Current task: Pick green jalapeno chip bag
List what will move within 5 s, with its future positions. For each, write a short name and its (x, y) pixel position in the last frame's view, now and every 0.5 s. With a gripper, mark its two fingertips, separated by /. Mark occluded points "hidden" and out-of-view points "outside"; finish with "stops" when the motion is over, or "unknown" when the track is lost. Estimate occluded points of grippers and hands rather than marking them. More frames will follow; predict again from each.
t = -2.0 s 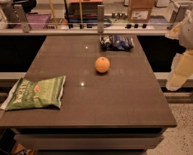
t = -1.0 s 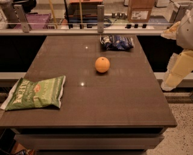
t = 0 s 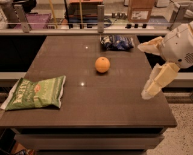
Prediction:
robot gripper: (138, 47)/(144, 97) (133, 53)/(133, 103) (128, 56)/(122, 105) (124, 56)/(116, 104) (120, 55)/(114, 103) (110, 56)/(105, 103) (102, 57)/(94, 104) (93, 61)/(82, 108) (85, 66)/(70, 113) (78, 67)/(60, 111) (69, 67)/(52, 110)

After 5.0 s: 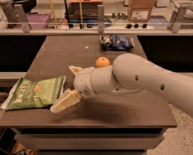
green jalapeno chip bag: (35, 93) (35, 93) (35, 93) (32, 95) (28, 97) (24, 95) (22, 91) (22, 90) (22, 87) (21, 82) (17, 76)
robot gripper: (69, 67)/(52, 110) (64, 70)/(47, 112) (60, 71)/(43, 114) (57, 73)/(41, 111) (52, 78)/(40, 104) (46, 85)/(41, 97) (44, 88)/(43, 92) (43, 86)/(42, 91) (43, 82)/(42, 86) (42, 77)/(41, 81) (39, 69)/(37, 74)

